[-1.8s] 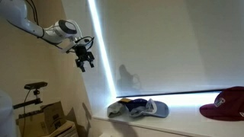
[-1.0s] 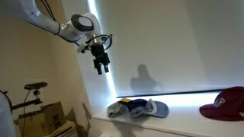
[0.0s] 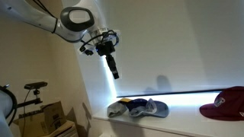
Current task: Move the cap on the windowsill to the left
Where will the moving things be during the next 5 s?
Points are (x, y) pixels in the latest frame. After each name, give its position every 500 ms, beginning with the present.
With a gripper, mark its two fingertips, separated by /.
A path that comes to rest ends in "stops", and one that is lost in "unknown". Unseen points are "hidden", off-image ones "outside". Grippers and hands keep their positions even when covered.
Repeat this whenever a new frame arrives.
gripper: (118, 78)/(116, 75) (148, 50)/(146, 45) (167, 45)/(165, 38) (175, 50)/(175, 42) (197, 59)/(197, 51) (205, 91)/(206, 84) (211, 89)/(213, 81) (226, 81)/(231, 69) (220, 83)/(227, 74) (221, 82)/(230, 73) (221, 72)/(231, 62)

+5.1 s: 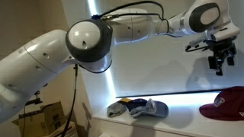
gripper: (222, 75)/(232, 66) (233, 108)/outside (230, 108)/(239, 99) (234, 111)/(231, 102) outside/(241, 107) outside outside outside outside (231, 88)/(214, 88) (234, 90)/(217, 90)

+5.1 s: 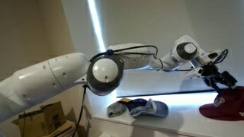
maroon baseball cap: (230, 105) (230, 105) (230, 105) (230, 105) (230, 105) (230, 105) (230, 105) (230, 105) (230, 105) (230, 105) (228, 94)
gripper: (237, 93)/(221, 93) (238, 93)/(222, 93) outside/(233, 84) outside/(227, 83) (242, 88)/(225, 84) (242, 93)/(224, 89) outside/(235, 95) outside/(234, 95) outside/(235, 94) outside/(237, 96) (241, 97)/(240, 97)

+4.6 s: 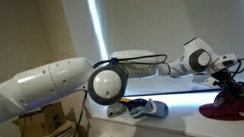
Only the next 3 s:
maroon baseball cap: (230, 105) (228, 91) (227, 76) (212, 60) (192, 55) (166, 62) (150, 75)
gripper: outside/(237, 97) (241, 97)/(240, 97) (230, 79)/(229, 79) (200, 53)/(200, 53) (184, 47)/(183, 47) (158, 56)/(158, 57) (142, 70)/(141, 70)

